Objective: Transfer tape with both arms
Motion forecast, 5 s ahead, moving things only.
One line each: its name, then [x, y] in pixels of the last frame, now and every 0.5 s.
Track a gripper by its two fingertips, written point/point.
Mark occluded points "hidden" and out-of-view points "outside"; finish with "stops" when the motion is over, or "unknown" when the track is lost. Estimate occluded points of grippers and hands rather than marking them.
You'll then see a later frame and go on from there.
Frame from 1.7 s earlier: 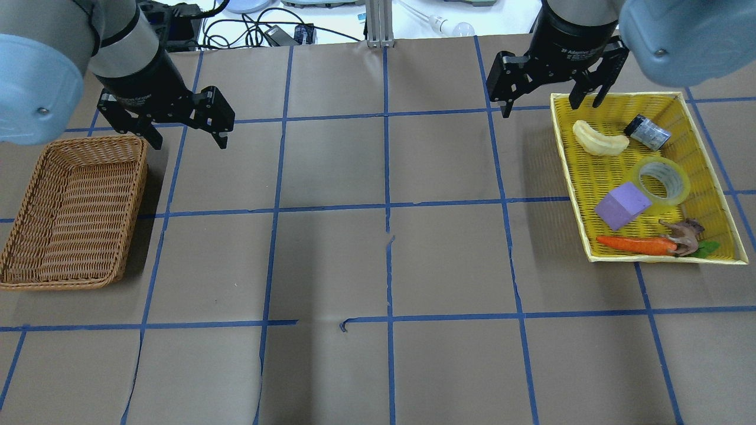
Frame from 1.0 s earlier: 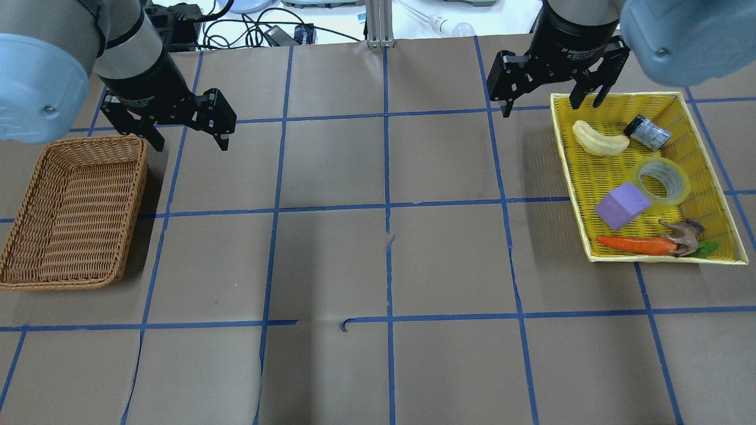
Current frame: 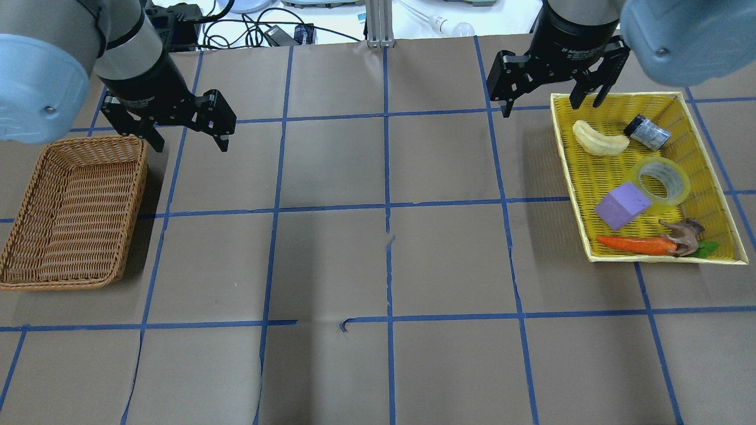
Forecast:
robot's right gripper: [507, 111]/[571, 104] [507, 112]/[571, 104] [507, 112]/[570, 104] [507, 112]/[570, 105] [505, 111]/[568, 105] [496, 108]/[557, 103] [490, 108]/[549, 105] [534, 103]/[590, 97] [618, 115]/[661, 98] [673, 153]/[702, 131] [665, 180]/[690, 158]

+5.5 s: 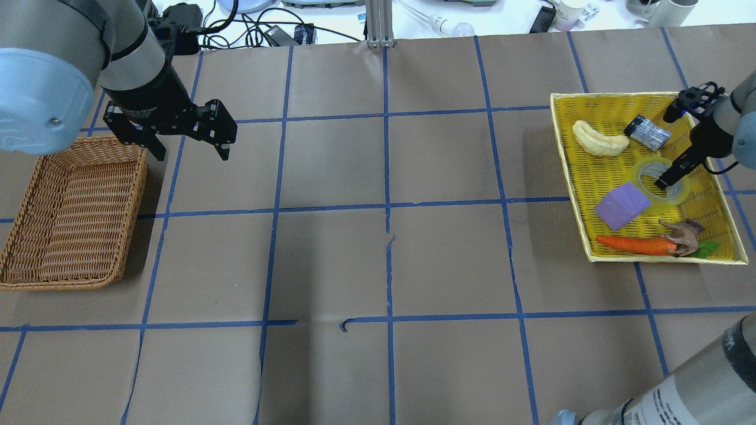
yellow tape roll: [661, 182] [662, 170] [635, 124] [553, 99] [447, 131] [397, 158] [390, 168] stops
robot's left gripper: [166, 156]/[224, 155] [166, 156]/[224, 155] [166, 156]/[224, 155] [166, 156]/[225, 155] [166, 156]/[225, 154] [167, 156]/[225, 155] [167, 156]/[225, 154] [167, 156]/[225, 154] [171, 151]/[229, 150] [186, 126]/[239, 124] [231, 115]/[277, 105]
robot's right gripper: [662, 184]/[683, 166] [673, 165]/[679, 160] [669, 104]/[676, 98] [571, 82]/[580, 78] [451, 121]/[460, 117] [411, 158]/[419, 155] [405, 164]/[414, 161] [398, 155]/[418, 148] [415, 123]/[458, 108] [471, 108]/[523, 95] [485, 97]/[543, 85]

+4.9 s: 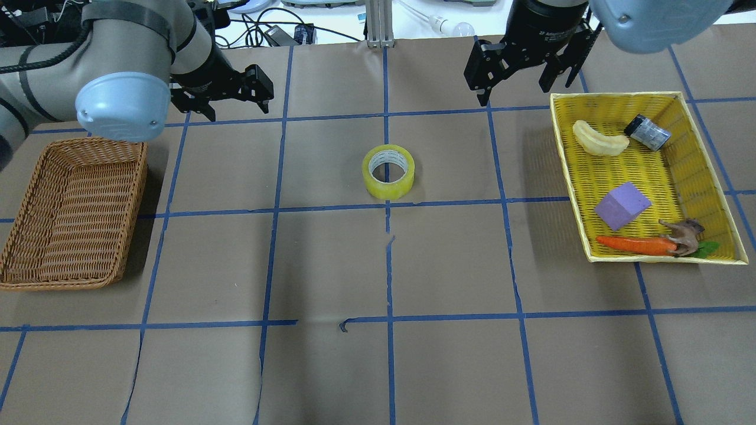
yellow tape roll: [387, 172] [387, 172] [387, 172] [387, 172] [387, 172] [382, 166] [364, 154] [261, 109] [134, 128] [75, 176] [70, 210]
robot's left gripper: [217, 116]/[265, 108] [290, 133]/[329, 114] [325, 169]/[362, 149] [345, 182]/[380, 161] [350, 186]/[382, 167] [360, 184]/[374, 175] [345, 167]/[354, 163] [234, 122]/[245, 118] [104, 129]/[115, 127] [45, 180]/[54, 180] [41, 211]/[52, 211]
robot's right gripper: [484, 100]/[541, 88] [489, 93]/[549, 80] [495, 102]/[556, 89] stops

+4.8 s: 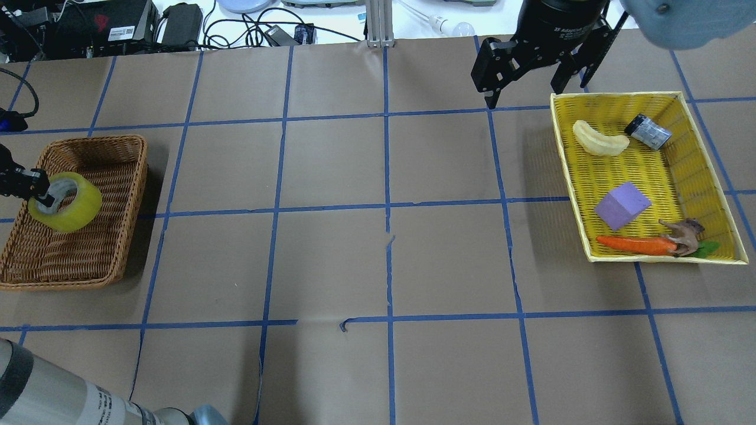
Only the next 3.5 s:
yellow tape roll: [65, 202] [76, 218] stops
robot's left gripper: [40, 203]/[49, 203] [35, 207]/[50, 207] [17, 160]/[62, 156] [70, 115]/[128, 105] [123, 104]/[181, 96] [180, 101]/[239, 101] [186, 103]/[245, 105] [170, 103]/[229, 102]

